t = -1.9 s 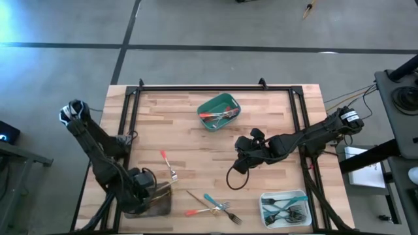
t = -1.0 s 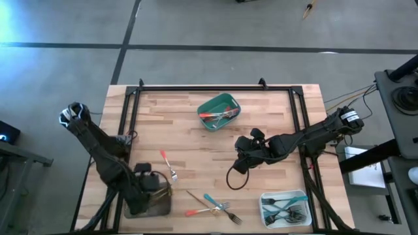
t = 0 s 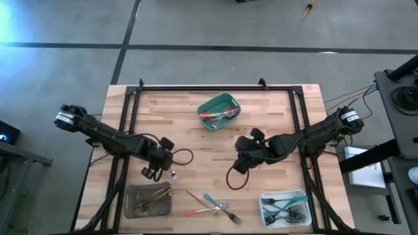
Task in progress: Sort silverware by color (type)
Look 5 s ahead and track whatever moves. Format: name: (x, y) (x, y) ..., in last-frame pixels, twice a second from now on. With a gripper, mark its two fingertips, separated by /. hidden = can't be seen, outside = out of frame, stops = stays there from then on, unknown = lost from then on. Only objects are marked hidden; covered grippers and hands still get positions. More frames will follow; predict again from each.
orange-handled silver fork: (168, 165) (168, 165) (168, 165) (169, 164) (184, 159) (212, 117) (217, 114) stops
robot's left gripper: (167, 160)/(164, 165) (169, 163)/(166, 168) (170, 164)/(167, 168) (168, 166)/(168, 167) (185, 159)/(185, 159) (215, 123)/(215, 123) (217, 110)/(217, 110) (210, 115)/(210, 117) (200, 162)/(199, 164) (209, 185)/(209, 187) (214, 192)/(214, 194)

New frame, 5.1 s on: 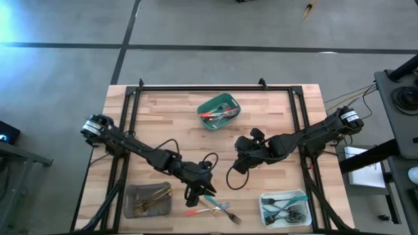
teal-handled black fork: (222, 209) (222, 209) (222, 209) (223, 210) (225, 211) (225, 211) (225, 211) (225, 210) (226, 205) (226, 200) (225, 200)
robot's left gripper: (215, 193)/(215, 196) (211, 193)/(210, 199) (211, 199)/(209, 204) (210, 201)/(207, 205) (214, 202)/(212, 206) (216, 201)/(213, 205) (218, 201)/(215, 205) (219, 200)/(217, 203) (215, 198)/(215, 198) stops

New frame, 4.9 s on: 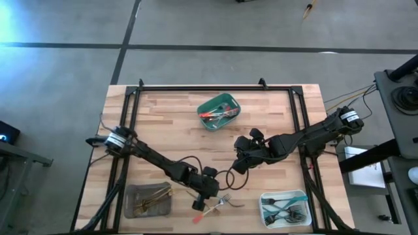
teal-handled black fork: (225, 200) (226, 199) (225, 199) (221, 189) (217, 179) (210, 157) (205, 130) (211, 113) (213, 110) stops
orange-handled silver fork: (212, 209) (212, 209) (212, 208) (214, 205) (217, 200) stops
robot's left gripper: (216, 196)/(216, 196) (215, 195)/(215, 195) (214, 193)/(213, 196) (212, 191)/(212, 191) (211, 176)/(211, 176) (206, 162)/(206, 162) (198, 134)/(198, 134) (205, 123)/(205, 123) (205, 116)/(205, 116) stops
robot's right gripper: (235, 150)/(236, 147) (235, 150)/(236, 147) (233, 150)/(235, 147) (226, 150)/(227, 147) (226, 151)/(228, 149) (228, 135)/(230, 134) (213, 132)/(215, 130) (210, 121)/(215, 118) (209, 113)/(214, 111) stops

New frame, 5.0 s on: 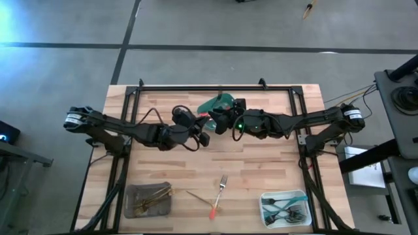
teal-handled black fork: (214, 110) (217, 112) (219, 114) (223, 114) (237, 134) (258, 177) (278, 201) (284, 206) stops
robot's left gripper: (207, 116)/(207, 116) (213, 121)/(213, 121) (212, 120)/(212, 120) (209, 117)/(213, 121) (203, 121)/(208, 128) (195, 127)/(199, 134) (193, 128)/(197, 135) (189, 130)/(194, 137) (183, 168)/(182, 176) (172, 177)/(168, 186) (186, 174)/(184, 184)
robot's right gripper: (209, 111)/(213, 109) (210, 111)/(212, 110) (212, 111)/(212, 111) (213, 109)/(213, 109) (230, 122)/(230, 122) (252, 183)/(252, 183) (277, 211)/(277, 211) (288, 215)/(288, 213) (289, 218)/(289, 214) (262, 210)/(263, 207) (250, 203)/(251, 200)

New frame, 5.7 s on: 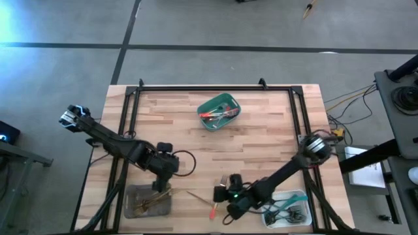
orange-handled silver fork: (218, 197) (218, 197) (219, 197) (220, 197) (221, 195) (215, 186) (212, 156) hidden hidden (224, 107) (226, 112)
robot's left gripper: (174, 166)/(173, 175) (169, 162)/(165, 171) (166, 157)/(163, 166) (164, 155)/(161, 164) (164, 155)/(161, 164) (163, 155)/(160, 164) (163, 155)/(160, 164) (164, 152)/(162, 162) (166, 131)/(169, 140) (167, 132)/(172, 140) (165, 147)/(168, 156)
robot's right gripper: (216, 189)/(218, 189) (212, 192)/(215, 192) (216, 196)/(219, 197) (218, 195)/(220, 196) (222, 193)/(222, 193) (212, 187)/(213, 187) (210, 159)/(210, 159) (217, 111)/(217, 111) (224, 98)/(224, 98) (222, 105)/(221, 104) (221, 121)/(223, 117)

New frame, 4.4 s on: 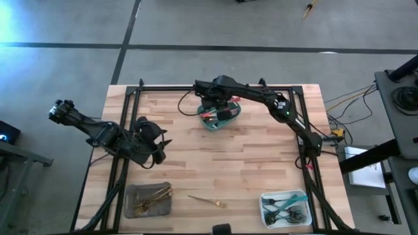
robot's left gripper: (167, 131)/(171, 139) (166, 143)/(170, 152) (159, 154)/(159, 163) (161, 160)/(160, 169) (184, 180)/(183, 190) (199, 194)/(198, 203) (203, 194)/(202, 202) (207, 193)/(206, 199) (206, 198)/(205, 203) (204, 201)/(204, 202) (205, 205)/(205, 205)
robot's right gripper: (221, 104)/(220, 103) (224, 114)/(225, 110) (220, 155)/(220, 152) (226, 192)/(226, 189) (242, 207)/(242, 204) (246, 211)/(246, 207) (242, 207)/(242, 204) (238, 204)/(238, 201) stops

